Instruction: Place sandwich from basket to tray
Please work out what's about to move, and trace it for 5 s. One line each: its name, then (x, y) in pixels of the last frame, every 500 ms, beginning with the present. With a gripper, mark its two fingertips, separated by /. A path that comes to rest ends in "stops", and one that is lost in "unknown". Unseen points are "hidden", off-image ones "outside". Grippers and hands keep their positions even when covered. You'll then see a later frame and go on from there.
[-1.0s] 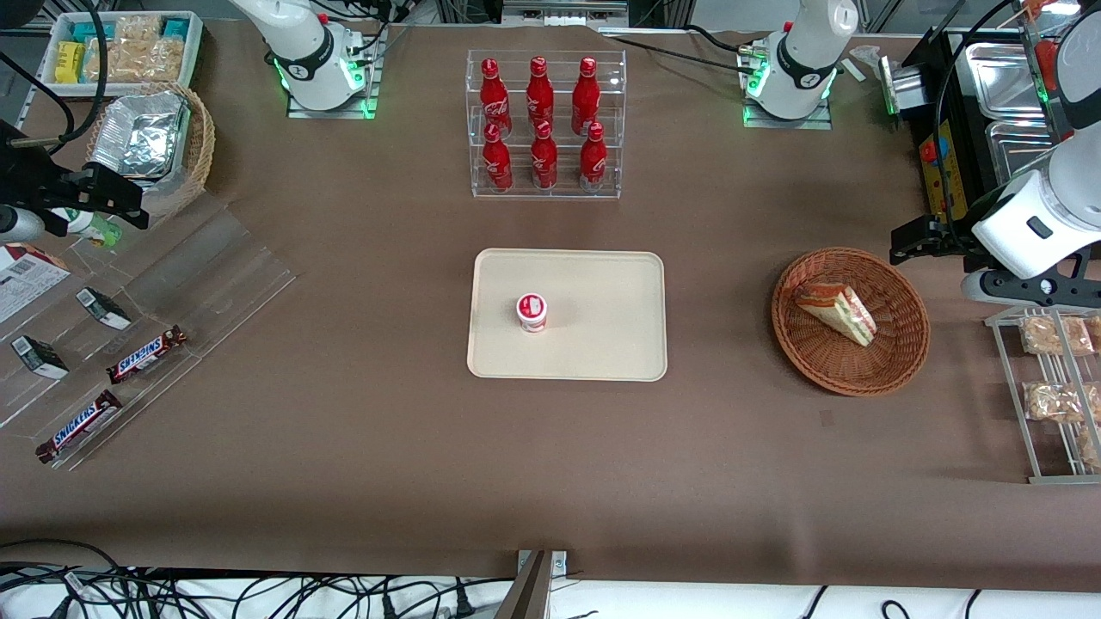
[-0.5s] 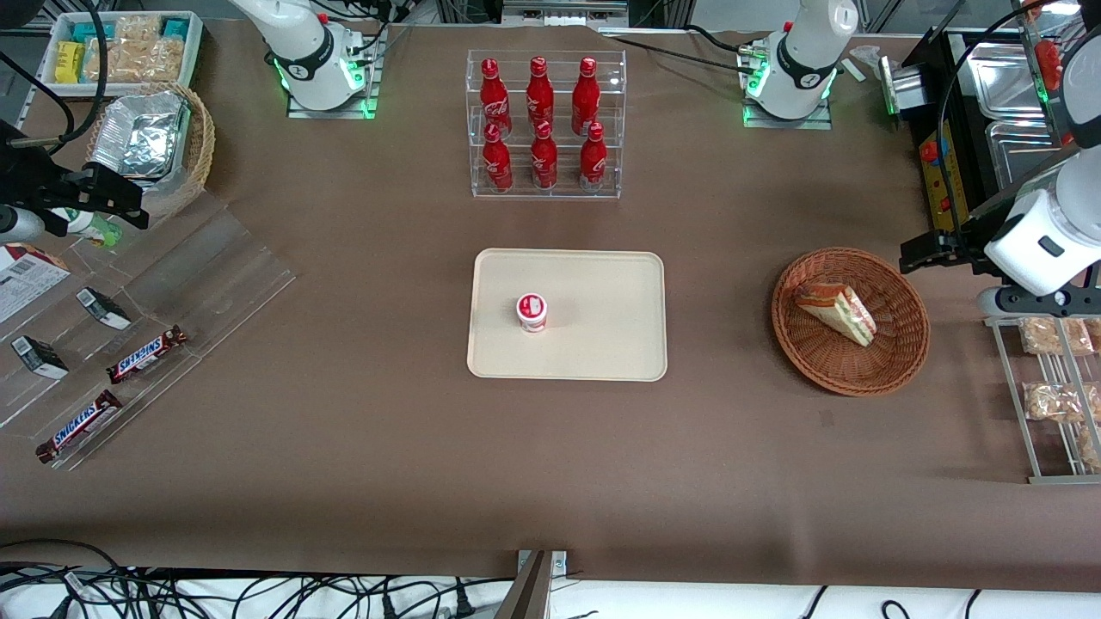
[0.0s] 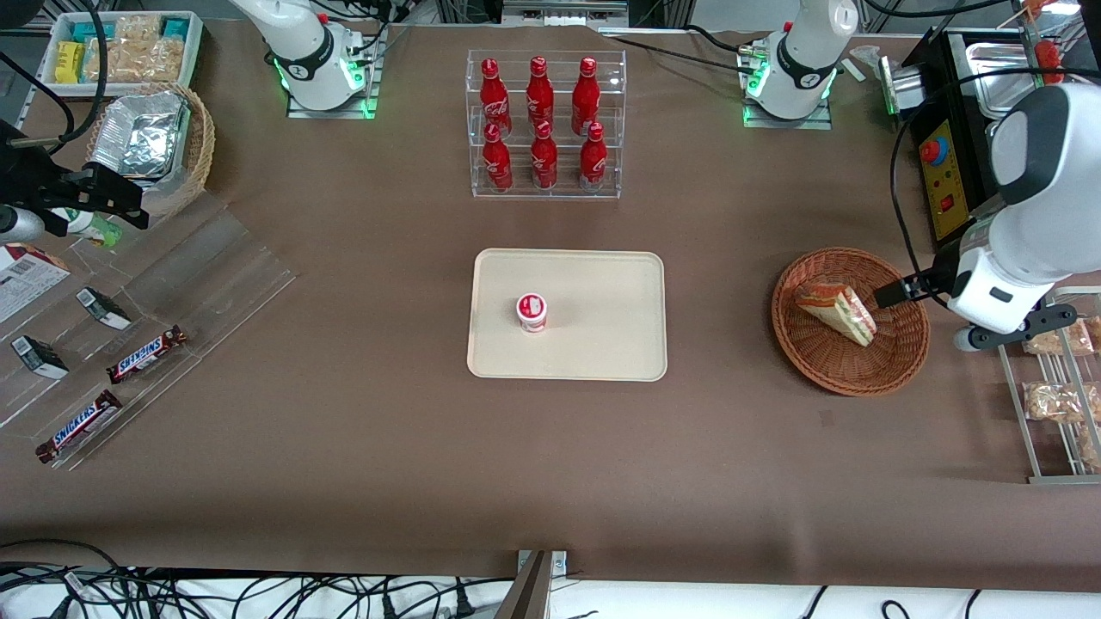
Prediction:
wrapped triangular sandwich: (838, 313) (838, 313) (838, 313) (838, 313) (838, 313) (841, 315) (851, 314) (837, 307) (756, 297) (675, 287) (634, 294)
gripper: (881, 301)/(938, 284) (864, 319)/(906, 290) (848, 321)/(879, 288) (836, 322)/(861, 288) (825, 320)/(847, 289) (829, 314)/(838, 301) (856, 304)/(862, 297) (837, 298)/(846, 292) (745, 275)/(756, 273) (662, 257)/(673, 259) (629, 269)/(639, 271)

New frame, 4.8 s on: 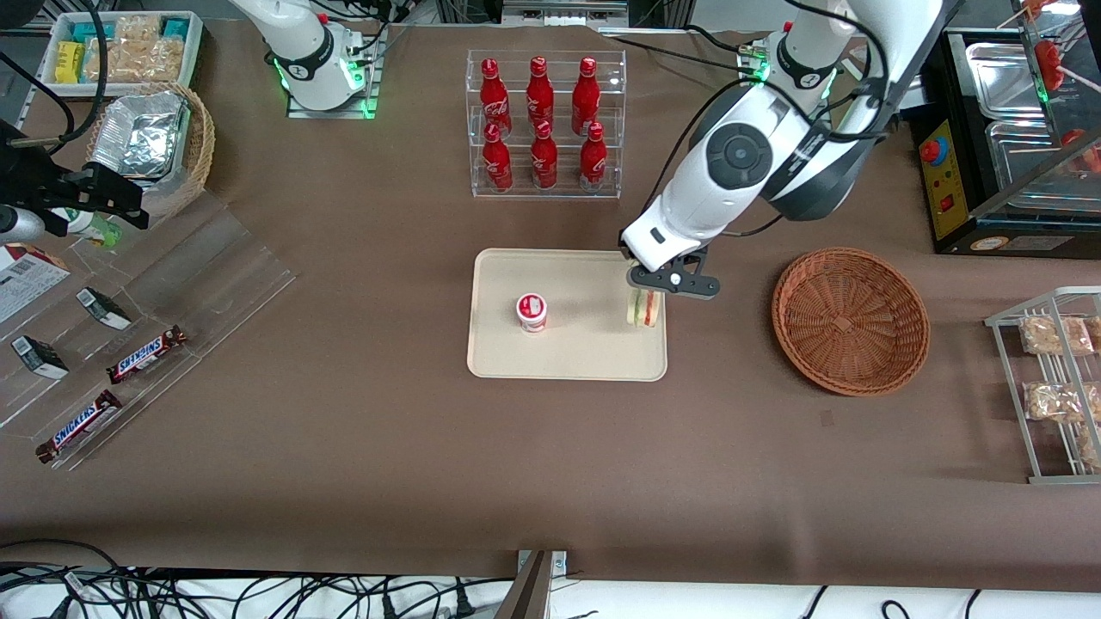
wrapped triangular sandwich: (645, 291) (619, 299) stops
gripper: (641, 264)/(651, 265) (615, 277)/(625, 279) (611, 285)/(620, 286) (607, 286)/(623, 287) (597, 290)/(638, 293) (620, 297)/(671, 295) (679, 319)/(735, 304) (730, 316)/(787, 299) (802, 288)/(865, 277) (870, 261)/(938, 258) (894, 230)/(966, 236)

